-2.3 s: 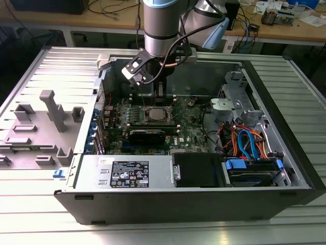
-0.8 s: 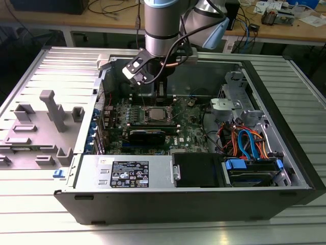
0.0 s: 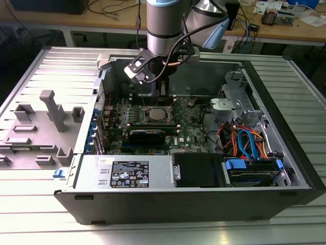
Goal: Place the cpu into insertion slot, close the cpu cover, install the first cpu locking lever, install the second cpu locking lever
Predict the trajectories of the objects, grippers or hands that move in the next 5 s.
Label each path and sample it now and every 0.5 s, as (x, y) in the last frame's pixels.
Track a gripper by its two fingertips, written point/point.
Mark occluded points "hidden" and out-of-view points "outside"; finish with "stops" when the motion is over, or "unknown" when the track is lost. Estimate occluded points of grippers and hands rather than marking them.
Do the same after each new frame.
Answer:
gripper: (161, 104)/(161, 104) (161, 103)/(161, 103) (163, 103)/(163, 103) (163, 100)/(163, 100) (165, 100)/(165, 100) (167, 100)/(167, 99) (167, 100)/(167, 99) (168, 100)/(168, 100) (168, 99)/(168, 99) (169, 98)/(169, 98) (173, 98)/(173, 98)

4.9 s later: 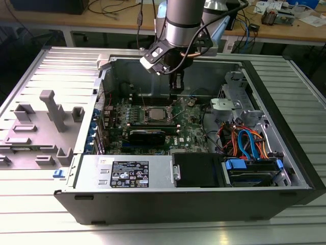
gripper: (172, 98)/(172, 98) (178, 99)/(178, 98) (183, 99)/(183, 99) (187, 99)/(187, 99) (187, 99)/(187, 99) (187, 99)/(187, 99) (187, 99)/(187, 99) (190, 99)/(190, 99) (191, 100)/(191, 100) (191, 103)/(191, 103) (190, 104)/(190, 104)

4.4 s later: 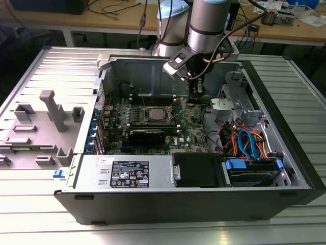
gripper: (191, 102)/(191, 102) (190, 104)/(190, 104) (190, 105)/(190, 105) (188, 105)/(188, 105) (187, 105)/(187, 105) (187, 105)/(187, 105) stops

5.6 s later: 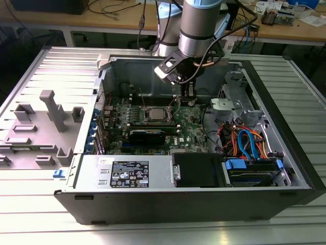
metal CPU socket cover: (175, 107) (174, 106) (174, 106) (173, 106) (172, 106) (171, 106) (169, 106) (166, 108) (163, 110) (160, 112) (157, 114)
gripper: (183, 105)/(183, 105) (183, 105)/(183, 105) (182, 105)/(182, 105) (182, 105)/(182, 105) (180, 105)/(180, 105) (178, 105)/(178, 105) (177, 105)/(177, 105) (175, 105)/(175, 105) stops

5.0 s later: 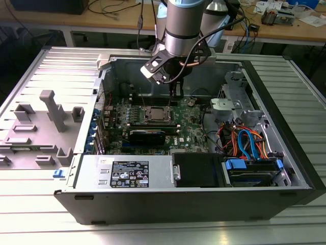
wire CPU locking lever: (169, 100) (168, 100) (167, 100) (166, 100) (166, 101) (164, 101) (163, 102) (162, 102) stops
gripper: (173, 105)/(173, 104) (173, 105)/(173, 104) (172, 105)/(172, 104) (170, 105)/(170, 104) (169, 105)/(169, 105) (167, 105)/(167, 105) (164, 105)/(164, 105) (161, 105)/(161, 105) (159, 105)/(159, 105) stops

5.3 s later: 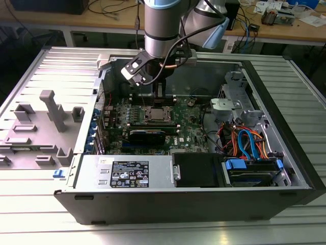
gripper: (158, 106)/(158, 106) (157, 106)/(157, 106) (156, 107)/(156, 107) (154, 108)/(154, 108) (153, 108)/(153, 108) (153, 108)/(153, 108) (152, 108)/(152, 108) (151, 109)/(151, 109) (150, 111)/(150, 110) stops

